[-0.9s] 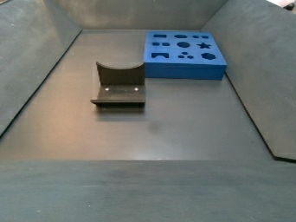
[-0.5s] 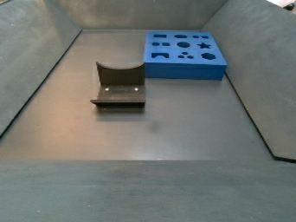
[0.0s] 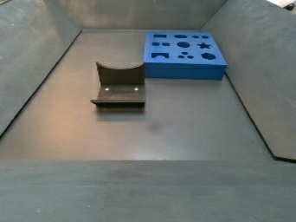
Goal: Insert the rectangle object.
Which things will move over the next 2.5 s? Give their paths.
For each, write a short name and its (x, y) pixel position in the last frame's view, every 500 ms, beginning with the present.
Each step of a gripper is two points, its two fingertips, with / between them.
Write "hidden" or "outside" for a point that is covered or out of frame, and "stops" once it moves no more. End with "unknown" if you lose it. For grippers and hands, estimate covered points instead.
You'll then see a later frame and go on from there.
light blue rectangular block: hidden hidden (163, 0) (164, 6) (163, 21) (160, 20)
robot gripper: outside outside outside (167, 2)/(161, 0) (164, 19)/(162, 16) (161, 19)/(160, 15)

